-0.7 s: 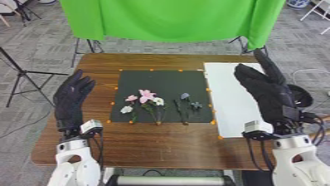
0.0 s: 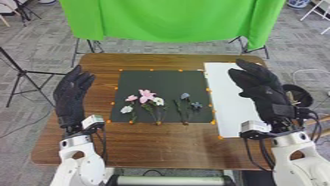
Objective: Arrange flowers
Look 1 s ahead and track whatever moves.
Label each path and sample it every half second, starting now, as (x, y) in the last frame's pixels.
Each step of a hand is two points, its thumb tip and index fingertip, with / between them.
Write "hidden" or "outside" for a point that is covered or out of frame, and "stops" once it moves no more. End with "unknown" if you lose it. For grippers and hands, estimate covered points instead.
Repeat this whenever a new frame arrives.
left hand: (94, 76)/(89, 72) (92, 76)/(86, 72) (85, 91)/(89, 72)
right hand: (239, 94)/(229, 71) (234, 82)/(225, 69) (249, 77)/(233, 63)

